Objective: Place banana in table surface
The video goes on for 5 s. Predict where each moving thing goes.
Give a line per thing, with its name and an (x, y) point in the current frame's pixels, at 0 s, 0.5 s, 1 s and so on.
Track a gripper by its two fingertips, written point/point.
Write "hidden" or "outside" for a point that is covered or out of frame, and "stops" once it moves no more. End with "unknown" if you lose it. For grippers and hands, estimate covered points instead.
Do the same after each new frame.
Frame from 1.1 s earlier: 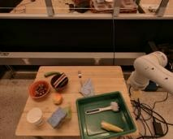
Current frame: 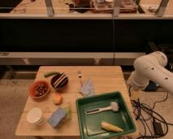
robot's right gripper: (133, 98)/(129, 82) (133, 98)/(129, 82) (133, 98)/(129, 82) (133, 98)/(129, 82) (133, 98)/(129, 82) (132, 99)/(128, 83) (129, 108)/(123, 92) (124, 116)/(116, 99) (120, 122)/(112, 104) (116, 124)/(109, 107) (114, 126)/(107, 109)

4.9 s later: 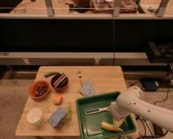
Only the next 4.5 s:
yellow banana piece: (111, 127) (111, 127) (111, 127) (111, 127) (111, 125) (111, 119) (109, 104) (103, 84) (102, 76) (105, 76)
robot's right gripper: (114, 126)/(108, 109) (113, 127)/(107, 110) (112, 130)/(106, 112) (111, 131)/(106, 114) (110, 124)/(108, 118) (110, 118)/(110, 116) (111, 101)/(110, 100) (104, 81)/(103, 80) (101, 71)/(100, 70) (105, 78)/(104, 70)

